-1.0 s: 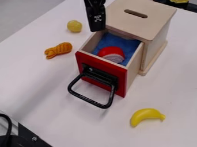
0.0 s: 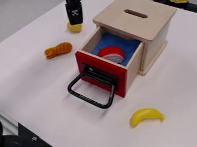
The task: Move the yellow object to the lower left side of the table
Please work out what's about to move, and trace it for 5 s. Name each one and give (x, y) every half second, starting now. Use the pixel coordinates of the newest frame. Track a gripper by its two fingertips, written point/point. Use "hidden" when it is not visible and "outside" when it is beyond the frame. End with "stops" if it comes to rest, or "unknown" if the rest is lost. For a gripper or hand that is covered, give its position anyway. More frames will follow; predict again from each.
yellow toy potato: (74, 26) (74, 26) (74, 26) (75, 26) (75, 26) (75, 24) (72, 15) (68, 5) (60, 19) (49, 44) (51, 61)
black robot gripper: (76, 23)/(77, 13) (70, 18)/(72, 8) (67, 19)/(71, 9) (69, 24)/(72, 15) (71, 29)/(74, 20) (72, 31)/(75, 23) (69, 23)/(71, 15) (65, 15)/(68, 7) (58, 29)/(57, 21) (50, 53)/(43, 45) (53, 70)/(44, 62)

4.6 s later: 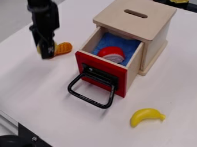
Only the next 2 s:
yellow toy potato: (47, 48) (52, 64) (56, 74) stops
black robot gripper: (48, 58)/(40, 50) (54, 73)/(45, 64) (59, 84)/(47, 74) (59, 82)/(45, 70) (57, 71)/(43, 58)

